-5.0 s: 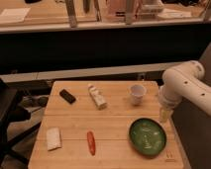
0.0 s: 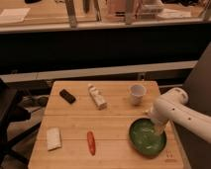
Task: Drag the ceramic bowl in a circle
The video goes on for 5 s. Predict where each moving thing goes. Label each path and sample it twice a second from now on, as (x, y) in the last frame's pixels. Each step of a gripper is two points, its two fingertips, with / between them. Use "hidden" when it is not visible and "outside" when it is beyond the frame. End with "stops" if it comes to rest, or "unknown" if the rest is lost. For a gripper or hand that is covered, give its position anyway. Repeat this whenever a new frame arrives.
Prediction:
robot's right gripper: (159, 135)/(144, 114) (158, 135)/(142, 115) (158, 135)/(141, 116) (157, 135)/(140, 116) (157, 134)/(139, 117) (157, 134)/(139, 117) (157, 135)/(138, 118) (157, 135)/(138, 118) (157, 135)/(138, 119) (156, 134)/(137, 118) (154, 133)/(135, 118)

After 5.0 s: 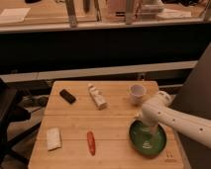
green ceramic bowl: (147, 137) (147, 137) (146, 137) (145, 137) (145, 137) (144, 136) (144, 136) (143, 136) (142, 136) stops
robot's right gripper: (154, 133)/(135, 118) (149, 130)/(135, 119) (143, 126)/(140, 123) (139, 125)/(138, 124) (132, 123)/(131, 122) (126, 122)/(125, 122) (124, 123)/(122, 123) (123, 125)/(122, 124) (124, 125)/(123, 124) (125, 125)/(124, 125) (126, 126)/(125, 125)

